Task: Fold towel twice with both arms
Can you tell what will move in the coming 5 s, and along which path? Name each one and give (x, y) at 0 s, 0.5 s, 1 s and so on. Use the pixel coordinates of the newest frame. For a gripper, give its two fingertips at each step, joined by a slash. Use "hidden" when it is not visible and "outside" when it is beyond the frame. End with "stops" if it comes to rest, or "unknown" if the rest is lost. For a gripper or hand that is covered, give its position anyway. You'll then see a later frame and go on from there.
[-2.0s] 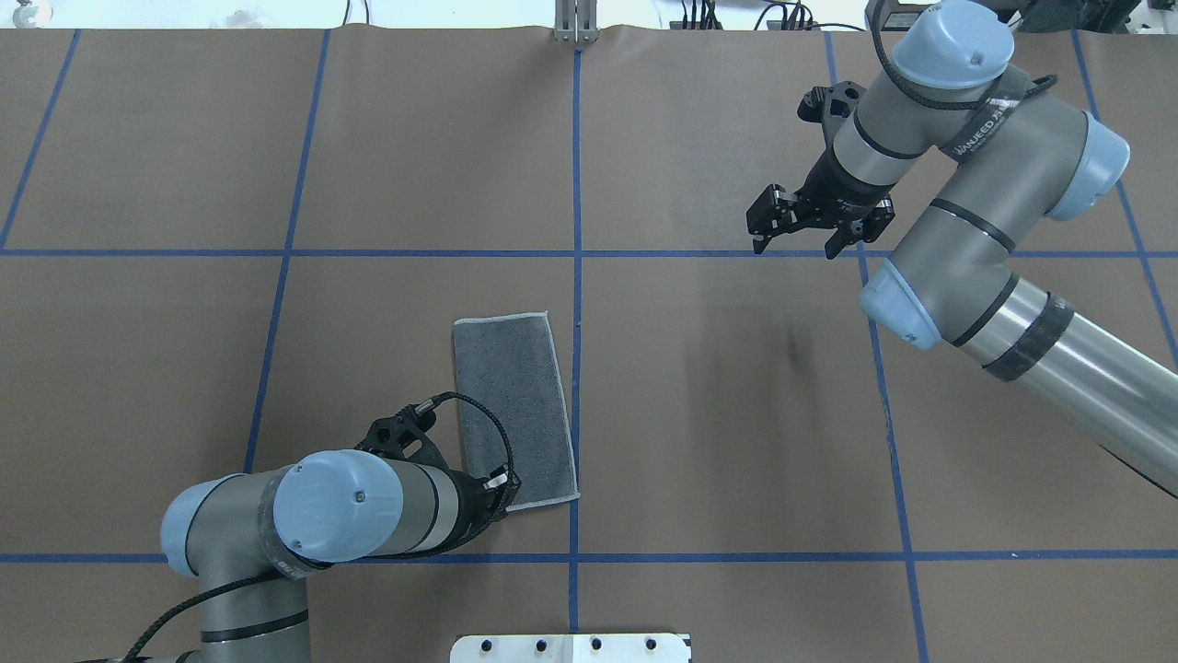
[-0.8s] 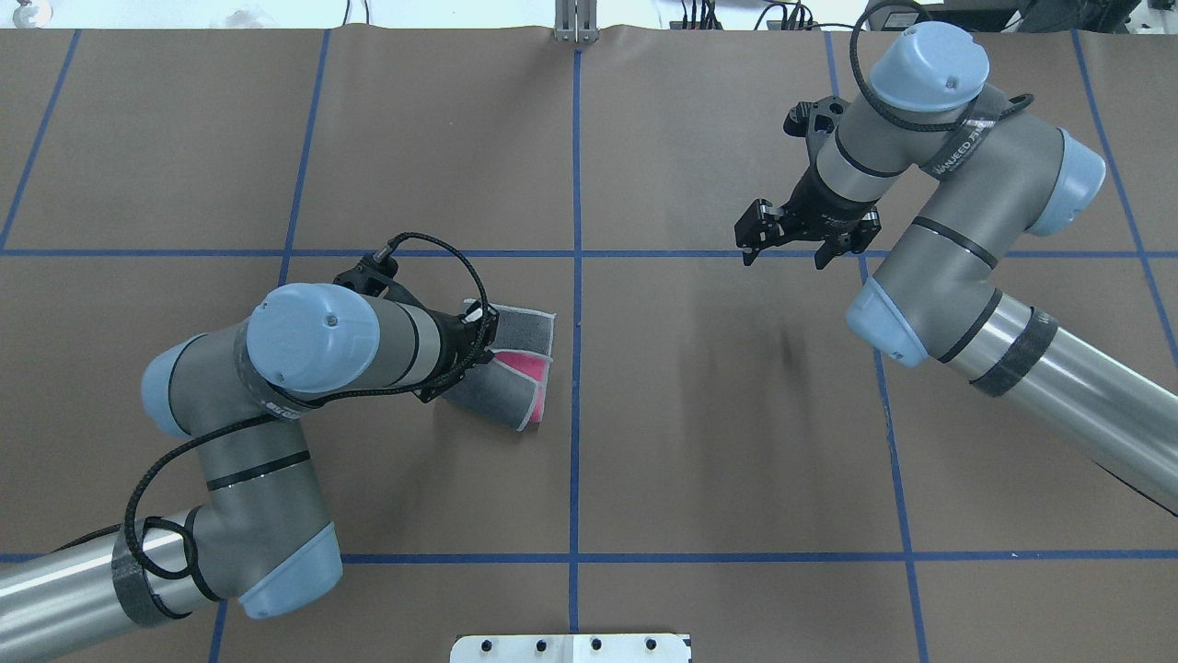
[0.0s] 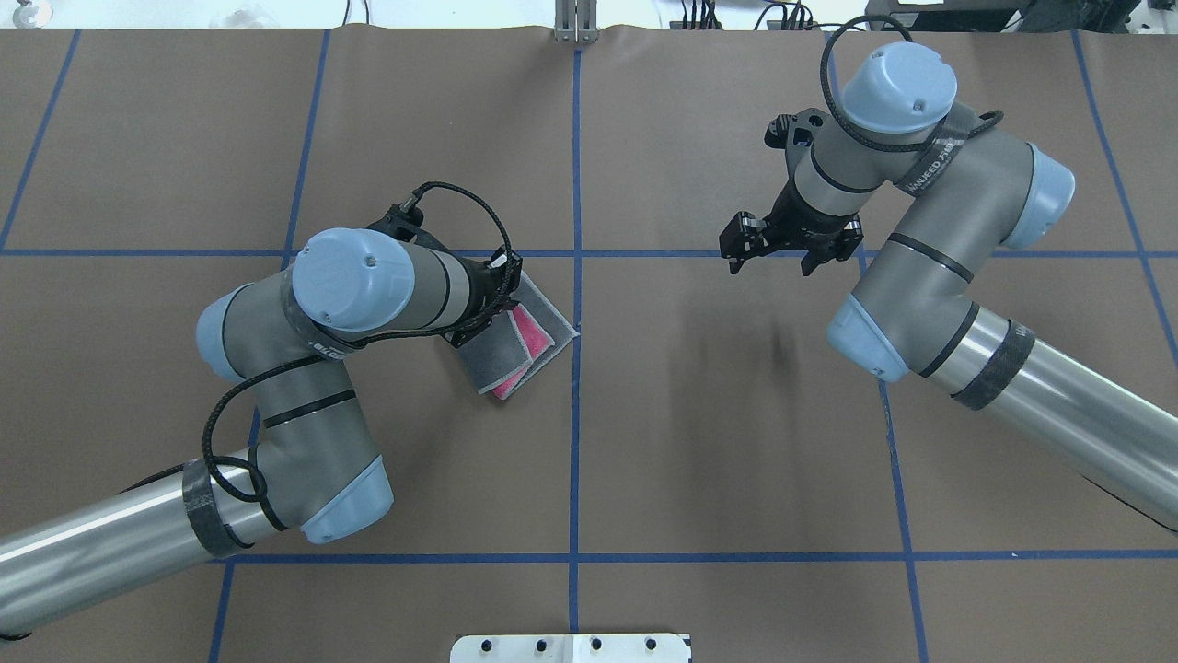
gray and pink towel: (504, 335) (518, 320) (522, 311) (531, 313) (535, 313) (537, 312) (540, 310) (543, 308) (541, 305) stops
robot's left gripper: (510, 300)/(510, 300) (513, 267)/(514, 266) (542, 263)/(542, 262) (563, 284)/(563, 284) (560, 286)/(561, 286) (555, 292)/(555, 291) (552, 292)/(553, 291) (581, 270)/(581, 270) (577, 260)/(577, 260) (567, 251)/(567, 251) (558, 255)/(564, 248)

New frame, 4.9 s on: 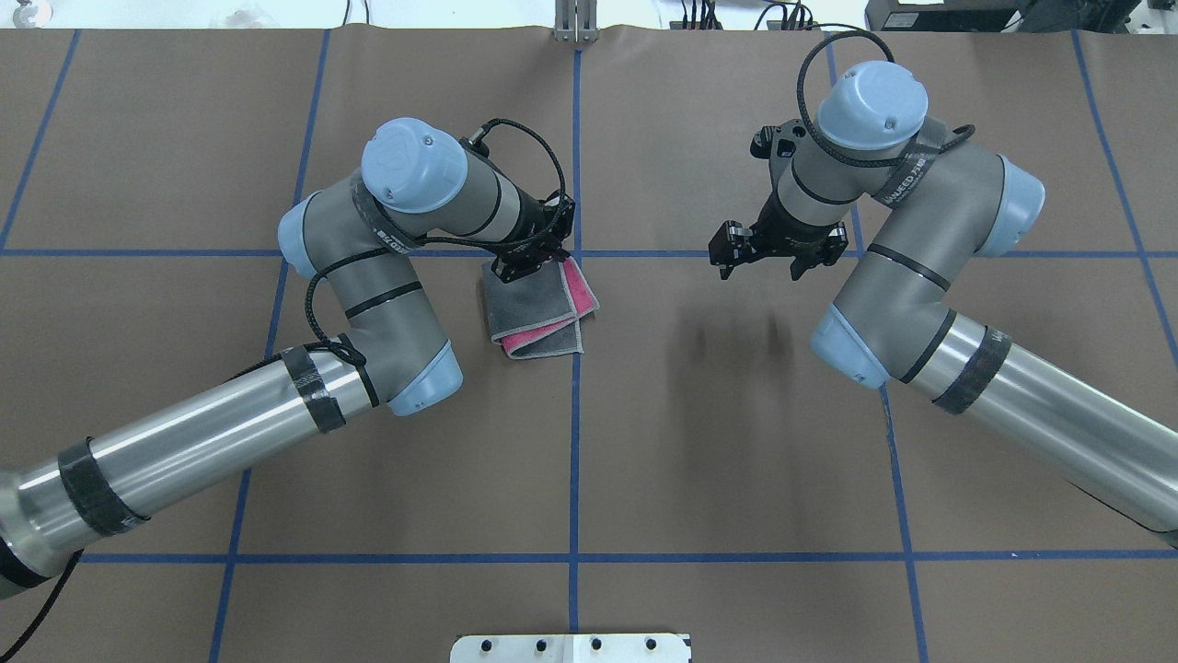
robot's left gripper: (562, 254)/(563, 253) (524, 256)/(558, 217) (502, 283)/(546, 234) (442, 266)/(492, 223) (251, 230)/(314, 204) (5, 206)/(85, 212) outside outside outside outside outside
robot's right gripper: (725, 274)/(790, 275) (713, 267)/(778, 270) (709, 265)/(775, 269) (714, 238)/(781, 245) (821, 185)/(893, 182) (1009, 172)/(1086, 156) outside outside outside outside outside

